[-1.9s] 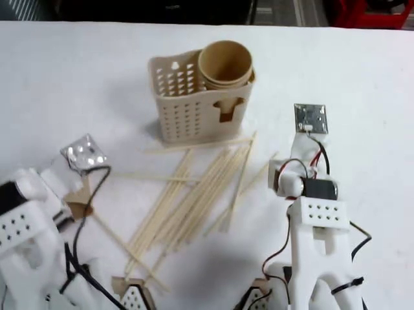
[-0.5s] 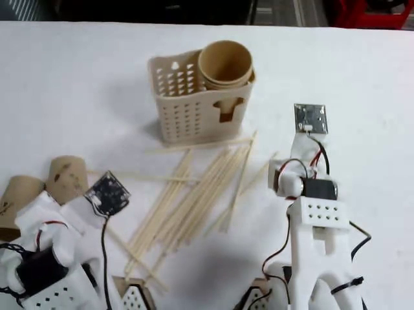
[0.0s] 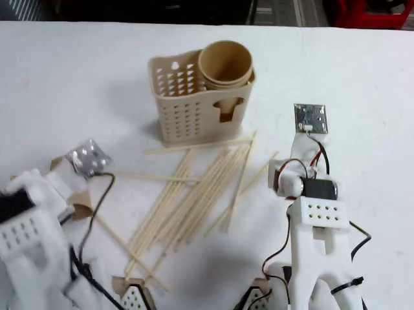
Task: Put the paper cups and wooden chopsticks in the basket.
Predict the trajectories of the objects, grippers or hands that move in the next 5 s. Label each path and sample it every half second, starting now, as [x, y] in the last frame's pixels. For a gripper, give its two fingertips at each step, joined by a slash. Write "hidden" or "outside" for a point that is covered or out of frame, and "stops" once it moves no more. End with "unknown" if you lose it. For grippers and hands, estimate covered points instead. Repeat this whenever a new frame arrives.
brown paper cup: [71, 187] [85, 180] [100, 155] [144, 110] [171, 89] [198, 69] [221, 67] [230, 65] [229, 65] [226, 68] [224, 70]
wooden chopstick: [144, 176] [146, 176] [160, 175] stops
left gripper: [50, 207]/[68, 208] [63, 189]/[69, 191] [78, 163]/[83, 165] [116, 118]/[122, 120] [142, 94]/[148, 96] [168, 70]/[174, 72] [191, 65]/[197, 68] [196, 56]/[208, 59] [161, 61]/[179, 65] [108, 79]/[129, 82] [55, 97]/[79, 100]

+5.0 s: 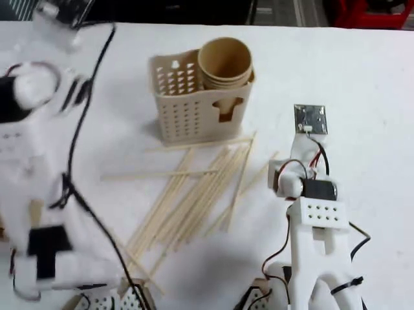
brown paper cup: [21, 209] [21, 209] [21, 209] [21, 209] [31, 198] [41, 187] [60, 168] [122, 116] [180, 77] [214, 58] [222, 49]
left gripper: [55, 97]/[79, 100] [0, 194]/[18, 203] [0, 223]/[10, 229] [0, 221]/[4, 223] [10, 207]/[14, 209] [19, 193]/[24, 196] [38, 172]/[43, 175] [94, 126]/[99, 128] [151, 86]/[156, 89] [187, 62]/[195, 65] [198, 51]/[210, 54]

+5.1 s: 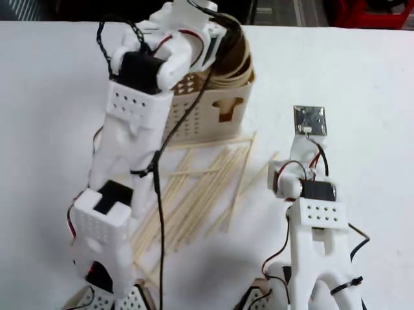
brown paper cup: [223, 48] [223, 54] [224, 55] [224, 55] [224, 64] stops
wooden chopstick: [241, 181] [241, 181] [241, 181] [241, 181] [241, 181] [241, 181] [241, 181] [241, 181] [248, 181] [256, 180] [251, 140]
wooden chopstick: [241, 194] [241, 194] [241, 194] [241, 194] [241, 194] [241, 194] [241, 194] [241, 194] [246, 193] [252, 192] [249, 150]
left gripper: [201, 49]/[213, 52] [197, 49]/[212, 53] [196, 45]/[211, 49] [197, 41]/[213, 45] [184, 50]/[205, 54] [131, 78]/[154, 81] [78, 138]/[102, 136] [73, 173]/[94, 169] [81, 187]/[101, 184] [89, 198]/[108, 196] [94, 203]/[111, 201]
right gripper: [276, 179]/[285, 180] [276, 179]/[285, 180] [276, 179]/[285, 180] [276, 179]/[285, 180] [276, 179]/[285, 179] [272, 177]/[281, 178] [246, 179]/[259, 179] [236, 182]/[254, 184] [243, 182]/[256, 184] [253, 182]/[260, 184] [250, 134]/[257, 135]

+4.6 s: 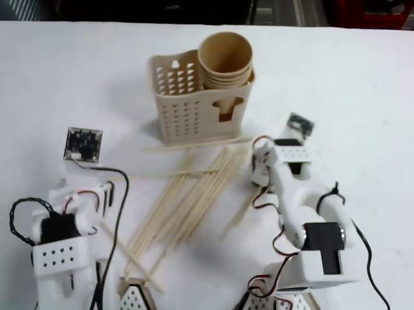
wooden chopstick: [258, 180] [249, 130] [241, 79] [209, 41] [181, 46] [176, 57] [171, 69] [166, 81] stops
wooden chopstick: [254, 192] [247, 139] [241, 87] [210, 46] [182, 51] [180, 62] [179, 70] [179, 79] stops
left gripper: [91, 200]/[110, 198] [94, 204]/[111, 202] [98, 208]/[112, 206] stops
right gripper: [255, 181]/[261, 184] [249, 122]/[256, 123] [244, 62]/[251, 61] [212, 12]/[219, 12] [174, 21]/[182, 20] [180, 60]/[188, 60] [196, 111]/[207, 111] [213, 161]/[226, 161] [219, 176]/[233, 177] [219, 172]/[231, 177] [233, 171]/[241, 175]

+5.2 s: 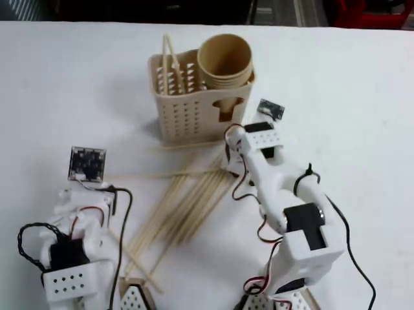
wooden chopstick: [224, 192] [234, 193] [235, 191] [223, 106] [203, 53] [181, 60] [175, 78] stops
right gripper: [237, 170]/[244, 174] [246, 174]/[251, 177] [248, 160]/[252, 162] [230, 83]/[236, 83] [205, 24]/[212, 24] [183, 13]/[196, 10] [192, 57]/[213, 53] [212, 135]/[229, 136] [214, 171]/[229, 173] [212, 173]/[227, 177] [220, 172]/[231, 176]

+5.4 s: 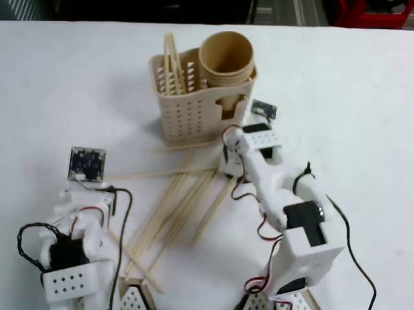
wooden chopstick: [223, 196] [247, 209] [250, 206] stops
wooden chopstick: [221, 194] [244, 205] [253, 177] [231, 127] [202, 72] [186, 57] [179, 69] [173, 79] stops
left gripper: [100, 210]/[113, 209] [100, 210]/[113, 209] [100, 210]/[113, 209] [100, 210]/[113, 209] [100, 210]/[113, 209] [99, 208]/[112, 207] [98, 206]/[111, 205] [102, 203]/[115, 205] [128, 203]/[142, 212] [143, 201]/[157, 210] [156, 197]/[168, 205]
right gripper: [232, 172]/[237, 176] [253, 175]/[258, 177] [260, 150]/[265, 151] [237, 93]/[243, 94] [208, 30]/[215, 31] [214, 45]/[223, 45] [244, 112]/[256, 112] [269, 168]/[282, 169] [273, 183]/[283, 185] [274, 186]/[283, 189] [274, 186]/[283, 189]

